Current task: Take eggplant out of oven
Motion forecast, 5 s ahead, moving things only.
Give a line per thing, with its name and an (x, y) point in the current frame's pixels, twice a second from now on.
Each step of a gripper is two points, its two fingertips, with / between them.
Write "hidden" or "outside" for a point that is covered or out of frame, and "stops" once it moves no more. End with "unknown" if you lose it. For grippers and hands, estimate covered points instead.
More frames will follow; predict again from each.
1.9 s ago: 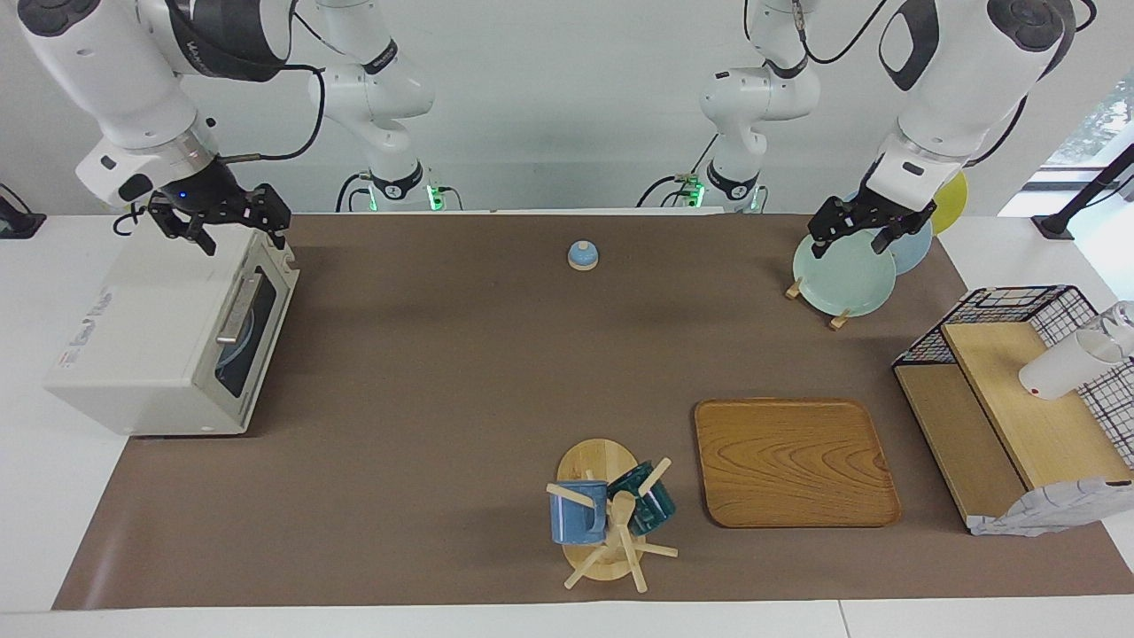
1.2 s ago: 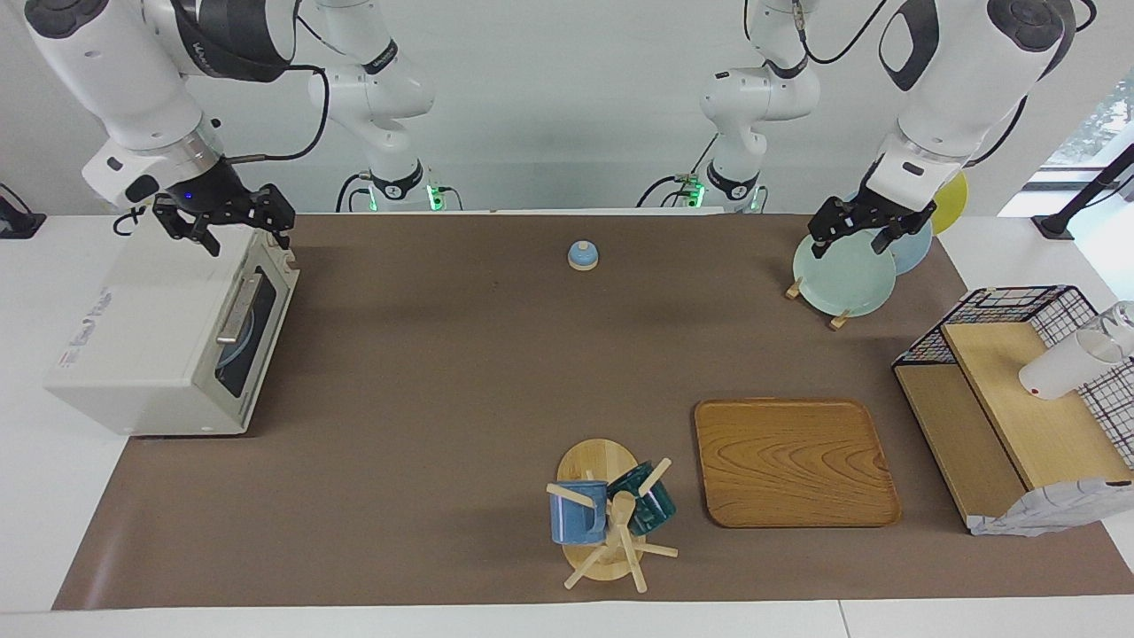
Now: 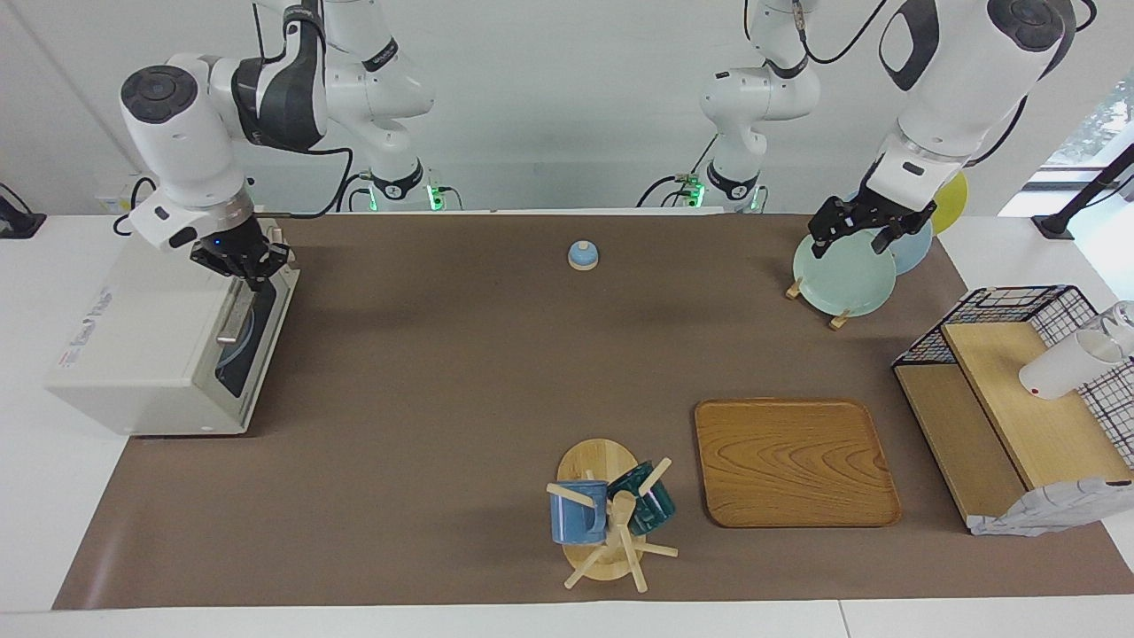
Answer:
oven door with glass window: (252, 330) (252, 330) (253, 330) (284, 341) (303, 351) (307, 356) stops
light blue plate: (236, 331) (236, 331) (236, 331) (236, 331) (238, 332) (243, 334) (249, 335) (252, 335) (255, 336) (301, 336) (411, 320)
dark purple eggplant: hidden hidden hidden (218, 333) (221, 334) (227, 336) (231, 337) (232, 337) (235, 338) (283, 338) (395, 322)
robot's right gripper: (256, 287)/(256, 287) (243, 296)/(243, 296) (243, 297)/(243, 297) (324, 335)/(325, 335) (350, 357)/(350, 357) (357, 363)/(357, 363) (356, 350)/(373, 349) (305, 335)/(340, 336) (295, 336)/(318, 336) (324, 331)/(326, 331) (461, 302)/(463, 302)

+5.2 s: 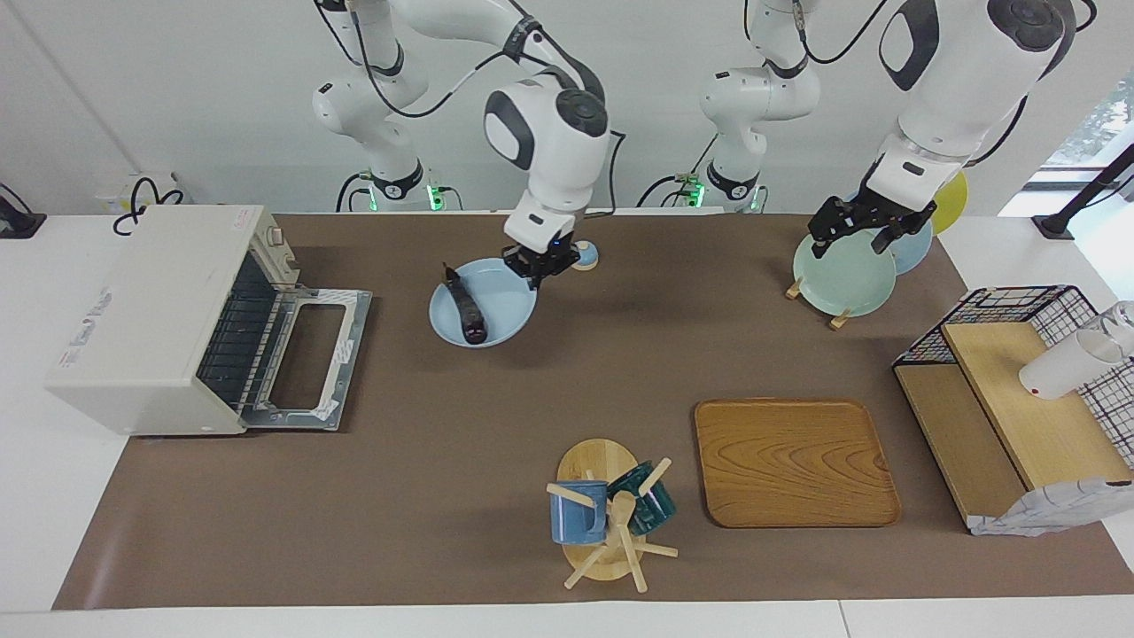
oven door with glass window: (308, 358) (308, 358) (308, 358) (308, 358) (308, 358) (308, 358) (308, 358) (308, 358) (306, 354) (284, 341) (255, 330)
light blue plate: (482, 303) (560, 313) (580, 326) (583, 334) stops
dark purple eggplant: (466, 307) (544, 317) (564, 328) (568, 334) stops
robot's left gripper: (821, 253)/(876, 249) (821, 253)/(876, 249) (821, 253)/(876, 249) (821, 253)/(876, 249) (821, 253)/(876, 249) (808, 254)/(865, 251) (737, 266)/(791, 265) (629, 290)/(679, 289) (563, 314)/(610, 312) (545, 335)/(588, 333) (557, 339)/(577, 338)
robot's right gripper: (531, 288)/(533, 288) (615, 299)/(616, 298) (621, 311)/(622, 311) (621, 315)/(638, 310) (523, 329)/(549, 322) (395, 362)/(395, 362) (368, 368)/(369, 368) (358, 367)/(359, 367) (356, 364)/(357, 364) (307, 329)/(308, 329) (242, 299)/(243, 299)

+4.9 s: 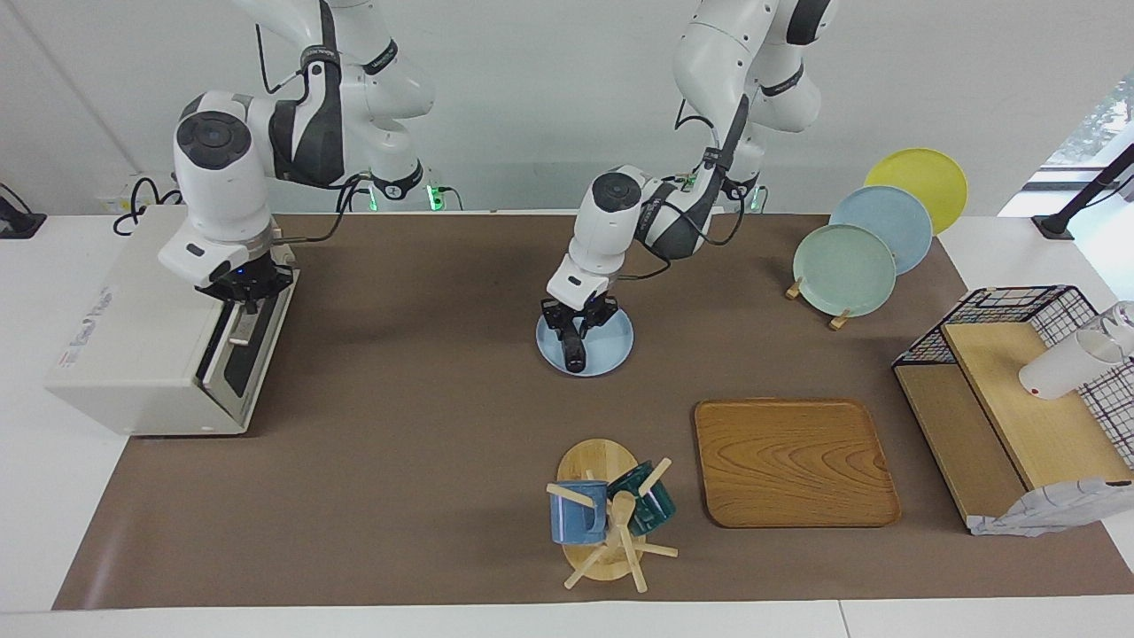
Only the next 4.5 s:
dark purple eggplant: (571, 335) (572, 335) (595, 352) (626, 353) (734, 389) (783, 440) (794, 464) stops
robot's left gripper: (556, 339)/(578, 337) (561, 341)/(579, 340) (588, 357)/(602, 356) (611, 354)/(626, 352) (732, 390)/(748, 387) (789, 449)/(805, 447) (790, 459)/(810, 459) (805, 440)/(856, 436) (831, 345)/(887, 340) (810, 264)/(865, 261)
robot's right gripper: (250, 309)/(251, 309) (236, 247)/(239, 247) (242, 250)/(287, 244) (238, 249)/(302, 243) (233, 245)/(297, 240) (216, 245)/(281, 244) stops

